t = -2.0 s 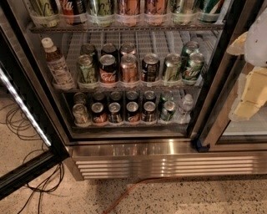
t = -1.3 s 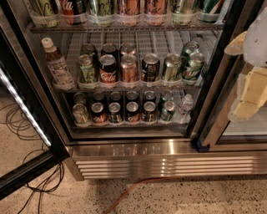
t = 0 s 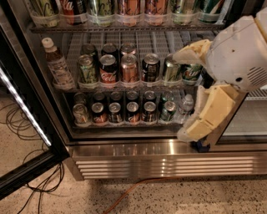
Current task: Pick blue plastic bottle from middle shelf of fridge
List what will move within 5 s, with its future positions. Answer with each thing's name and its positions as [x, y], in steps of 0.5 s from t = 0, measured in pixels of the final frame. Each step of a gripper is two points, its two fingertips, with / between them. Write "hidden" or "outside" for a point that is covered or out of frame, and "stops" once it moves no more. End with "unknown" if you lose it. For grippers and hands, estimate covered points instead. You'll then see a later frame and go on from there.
robot gripper: [173, 58]/[180, 138] [151, 55]/[149, 133] [129, 53]/[117, 128] [111, 54]/[92, 126] [102, 65]/[80, 134] [94, 73]/[70, 139] [87, 71]/[61, 138] [79, 67]/[53, 132] [69, 61]/[42, 122] [64, 66]/[35, 120] [59, 71]/[28, 117]

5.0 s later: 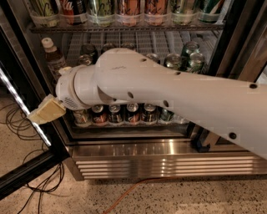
robot gripper: [59, 71]/[28, 117] [57, 69]/[28, 109] [61, 61]/[28, 102] [60, 59]/[29, 100] [67, 57]/[28, 107] [65, 62]/[32, 102] [68, 62]/[38, 98] [70, 60]/[41, 94] [71, 58]/[43, 90] [72, 56]/[44, 87] [73, 53]/[45, 84]

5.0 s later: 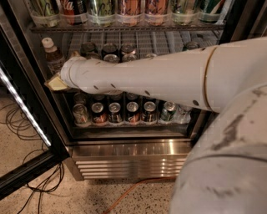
robot gripper: [73, 53]/[45, 84] [69, 54]/[45, 80] [66, 55]/[45, 77] [64, 56]/[45, 75] [62, 57]/[45, 75] [60, 55]/[44, 73] stops

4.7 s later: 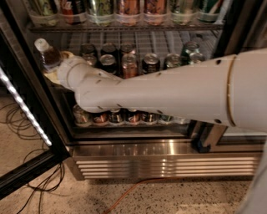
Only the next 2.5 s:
plastic tea bottle with white cap: [55, 65] [54, 66] [53, 68] [52, 70] [51, 71] [57, 73]
robot gripper: [62, 53]/[45, 73] [61, 54]/[43, 74] [60, 56]/[42, 76] [59, 58]/[40, 78] [58, 59]/[39, 79] [64, 60]/[44, 80]

